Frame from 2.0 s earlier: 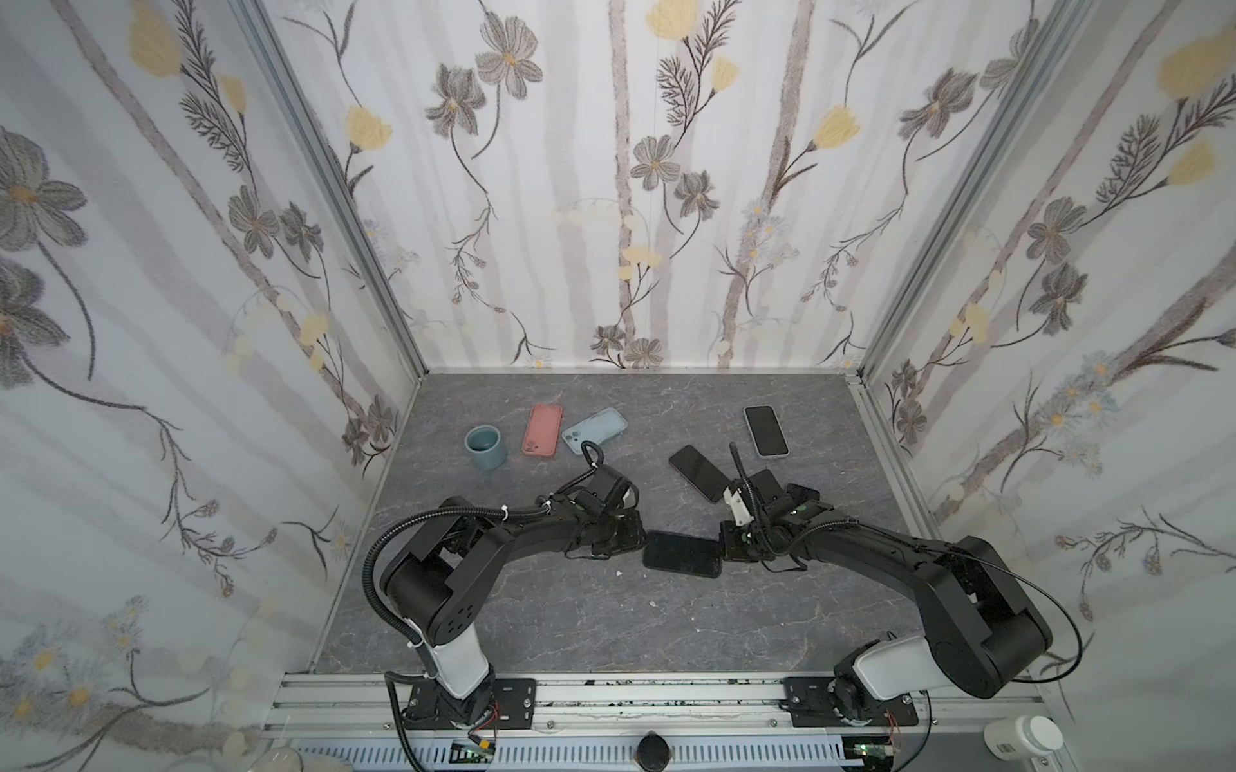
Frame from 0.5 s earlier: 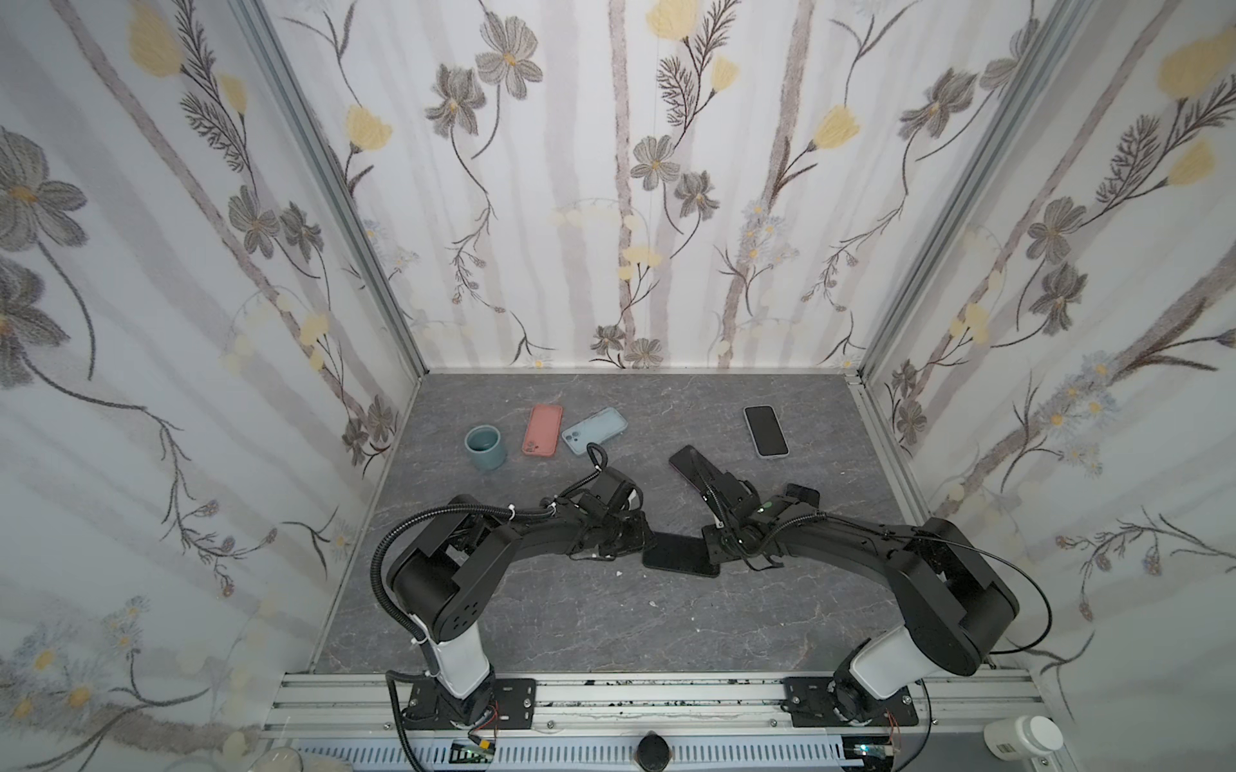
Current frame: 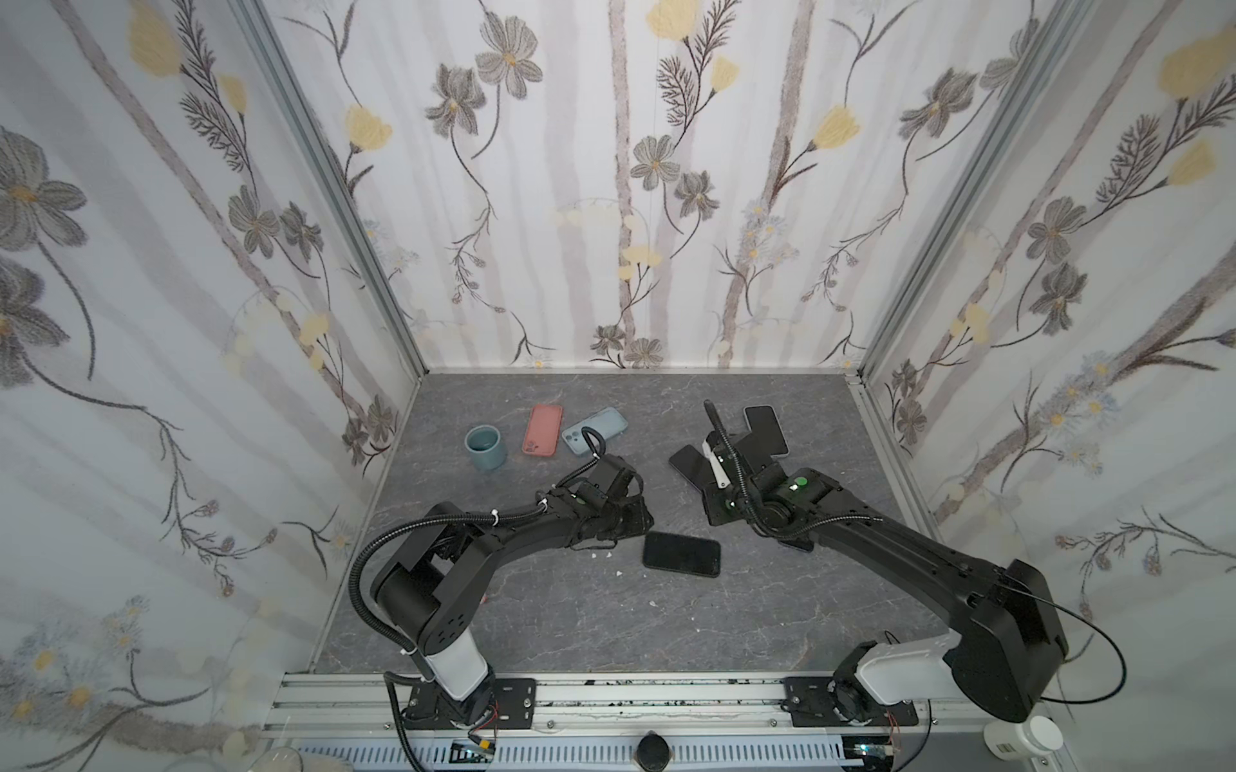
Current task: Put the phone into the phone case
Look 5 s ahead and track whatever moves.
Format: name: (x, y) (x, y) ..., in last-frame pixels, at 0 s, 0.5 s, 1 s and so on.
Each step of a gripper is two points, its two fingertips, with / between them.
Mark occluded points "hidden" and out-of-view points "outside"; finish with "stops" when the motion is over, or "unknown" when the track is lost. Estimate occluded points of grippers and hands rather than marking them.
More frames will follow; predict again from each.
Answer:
robot's left gripper: (640, 525)/(653, 522) (633, 476)/(648, 477) (607, 464)/(633, 478) (601, 478)/(630, 504) (594, 492)/(625, 525) (592, 505)/(621, 541) (592, 508)/(621, 545) stops
robot's right gripper: (705, 499)/(716, 496) (706, 455)/(742, 440) (688, 496)/(724, 459) (693, 528)/(716, 480) (698, 544)/(711, 492) (696, 551)/(703, 498) (695, 556)/(700, 504) (693, 556)/(697, 504) (694, 559)/(697, 507) (684, 564)/(685, 515) (673, 565)/(673, 518)

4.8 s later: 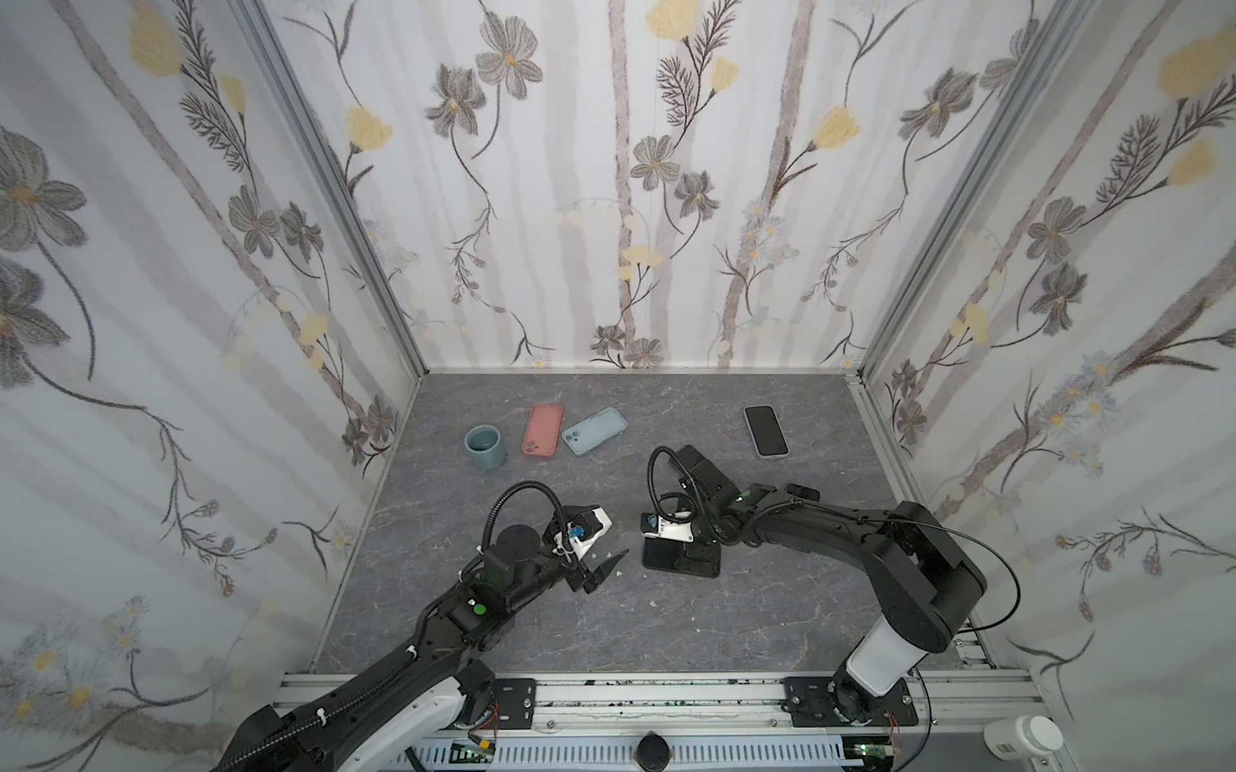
black phone in dark case: (682, 554) (682, 554) (682, 554) (682, 556) (684, 554) (686, 550) (686, 550) (683, 537) (688, 511) (753, 454) (823, 434)
robot's left gripper: (598, 509)/(625, 549) (599, 509)/(626, 550) (600, 509)/(627, 551) (599, 509)/(626, 552) (600, 509)/(626, 552) (598, 510)/(624, 552) (597, 509)/(624, 553) (596, 509)/(624, 553) (599, 487)/(631, 528) (638, 457)/(670, 497) (661, 462)/(691, 503)
robot's right gripper: (678, 565)/(678, 517) (672, 564)/(673, 517) (678, 570)/(678, 523) (676, 573)/(677, 527) (679, 568)/(681, 529) (679, 558)/(683, 522) (679, 565)/(682, 525) (676, 560)/(679, 530) (674, 519)/(688, 493) (736, 453)/(761, 441) (807, 425)/(837, 424)

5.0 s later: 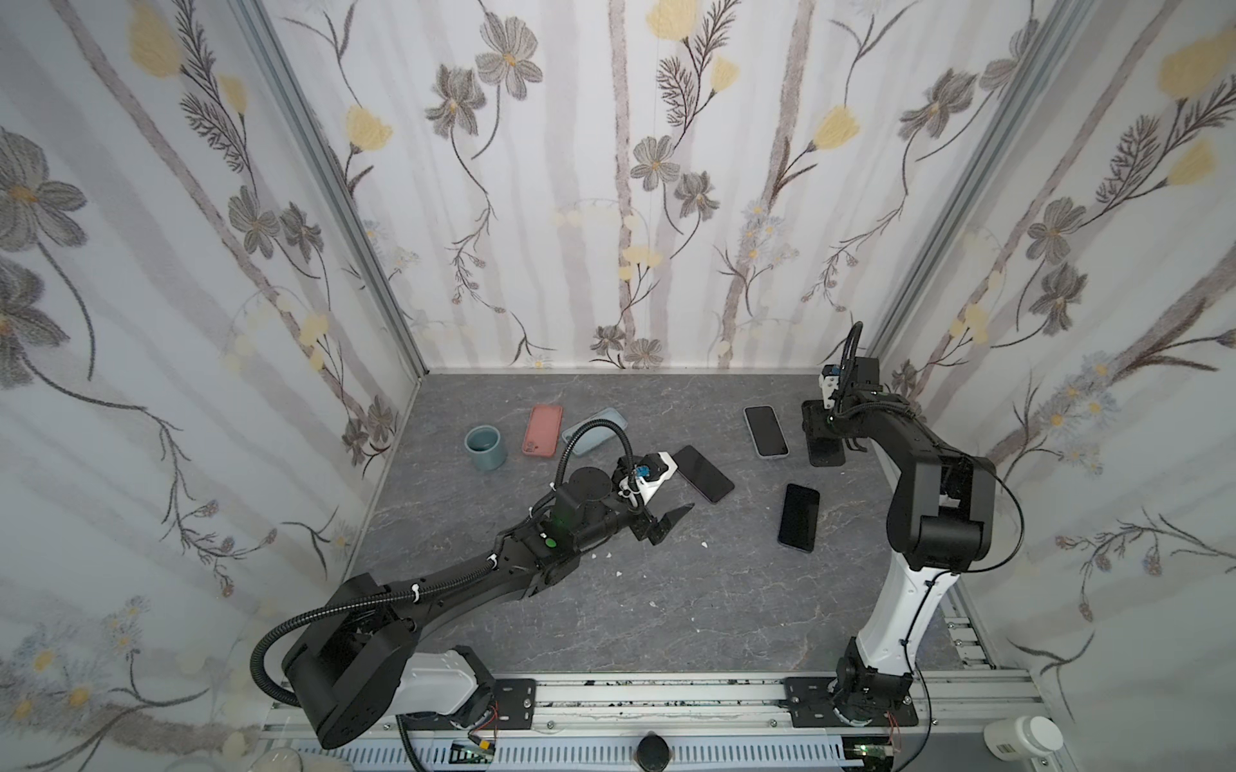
robot's left gripper: (661, 462)/(691, 503) (656, 461)/(687, 502) (653, 460)/(684, 502) (639, 447)/(676, 489) (591, 432)/(643, 457) (559, 446)/(608, 446) (567, 454)/(613, 447) (572, 468)/(616, 461) (565, 473)/(610, 465) stops
robot's right gripper: (807, 425)/(837, 424) (812, 430)/(842, 431) (813, 435)/(842, 436) (805, 422)/(848, 425) (757, 406)/(798, 404) (699, 453)/(733, 438) (698, 483)/(730, 461) (698, 484)/(729, 461) (702, 491)/(730, 467) (700, 492)/(725, 470) (697, 491)/(718, 473)

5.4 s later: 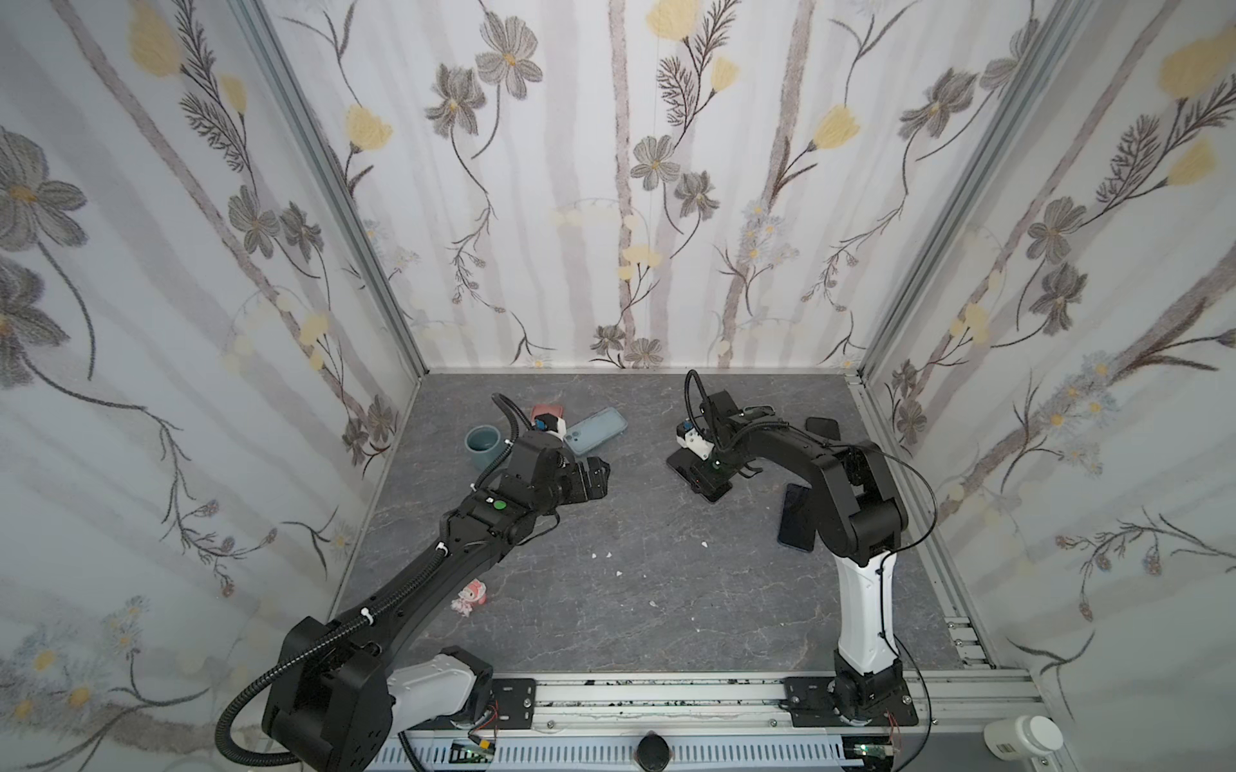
black phone with pink edge: (699, 475) (702, 475) (695, 473) (670, 475) (670, 473) (670, 465) (650, 426) (635, 398) (637, 401) (642, 409) (652, 402)
robot's left gripper: (563, 475)/(608, 468) (568, 469)/(612, 463) (587, 443)/(627, 436) (628, 451)/(647, 447) (644, 461)/(649, 460) (653, 458)/(654, 457) (631, 426)/(633, 426) (607, 402)/(609, 404) (607, 412)/(608, 415) (611, 417)/(612, 420) (601, 400)/(610, 425)
robot's right gripper: (696, 490)/(716, 473) (700, 493)/(719, 476) (693, 491)/(710, 468) (671, 492)/(683, 461) (667, 491)/(677, 459) (671, 490)/(683, 455) (681, 436)/(718, 390) (707, 390)/(727, 354) (688, 398)/(686, 381) (679, 407)/(677, 403) (681, 406)/(680, 403)

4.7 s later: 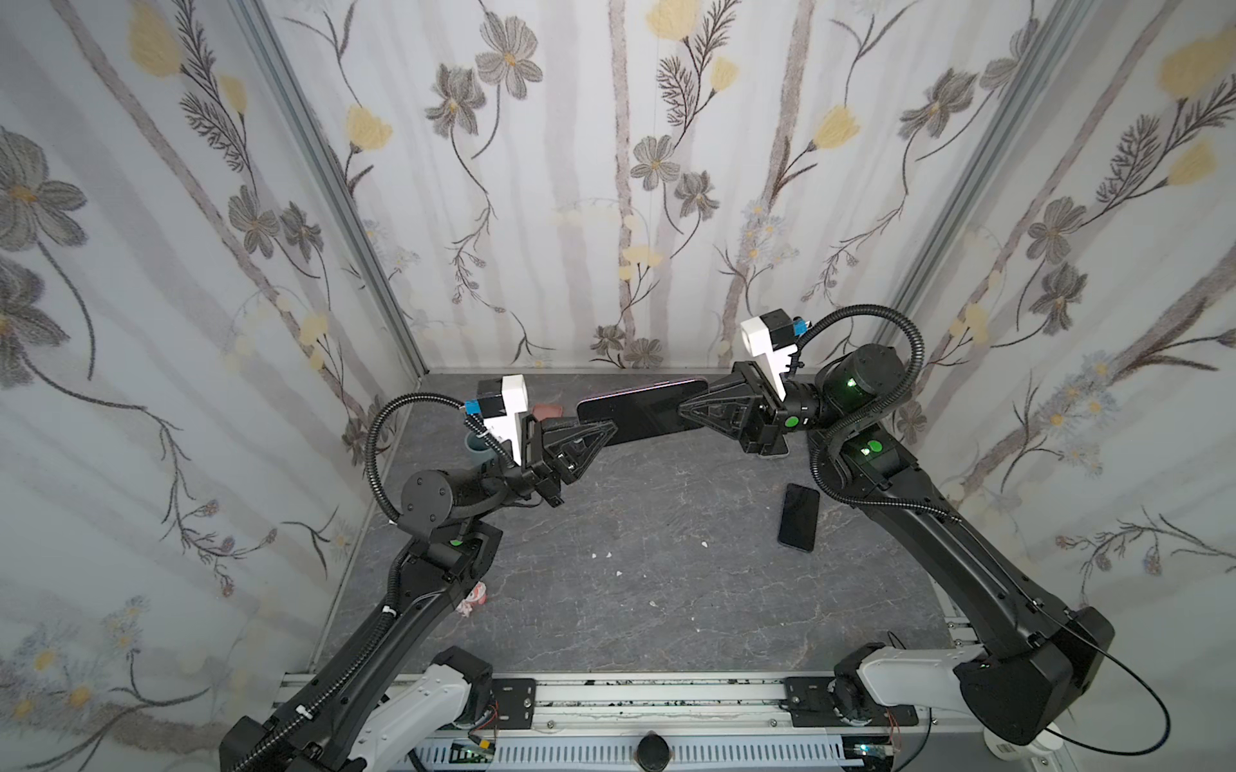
black phone with pink edge: (643, 411) (659, 396) (675, 388) (692, 380) (709, 372) (715, 372) stops
light blue phone case: hidden (595, 430) hidden hidden hidden hidden (605, 452) (617, 482) (631, 479) stops
robot's left gripper: (611, 418)/(612, 421) (563, 379)/(592, 419) (537, 374)/(581, 366) (599, 411)/(623, 406) (605, 433)/(627, 427) (609, 428)/(631, 423) (632, 447)/(655, 445) (643, 471)/(670, 471) (601, 513)/(631, 507) (599, 517)/(627, 510) (607, 500)/(622, 498)
robot's right gripper: (679, 409)/(678, 406) (695, 395)/(694, 392) (725, 385)/(724, 381) (734, 376)/(733, 373) (748, 376)/(747, 372) (755, 376)/(754, 373) stops

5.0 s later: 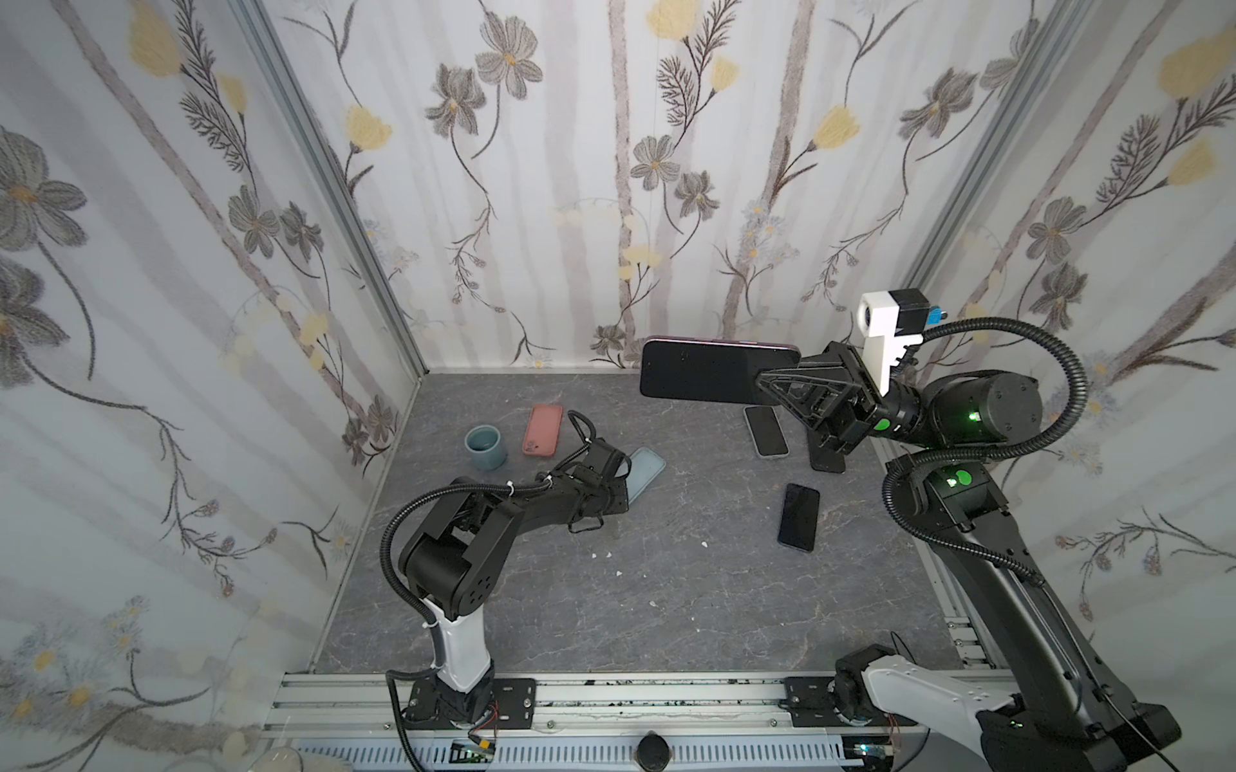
black phone with pink edge: (720, 372) (715, 369) (707, 376) (703, 390) (693, 404) (673, 417) (665, 466) (668, 485) stops
light blue phone case: (637, 475) (647, 479) (659, 490) stops
robot's left gripper: (607, 500)/(622, 498) (616, 497)/(624, 497) (624, 501)/(631, 502) (624, 496)/(638, 497) (610, 461)/(629, 461) (580, 469)/(600, 465) (586, 481)/(605, 475) (602, 491)/(620, 483) (610, 494)/(627, 487) (614, 492)/(629, 486) (622, 494)/(636, 488)
robot's right gripper: (759, 376)/(758, 373) (754, 373)/(753, 369) (746, 378)/(746, 376) (741, 391)/(740, 388) (733, 405)/(732, 402) (699, 411)/(699, 410) (681, 460)/(683, 460) (681, 475)/(683, 476) (678, 467)/(679, 467) (675, 469)/(677, 470) (672, 475)/(673, 476)

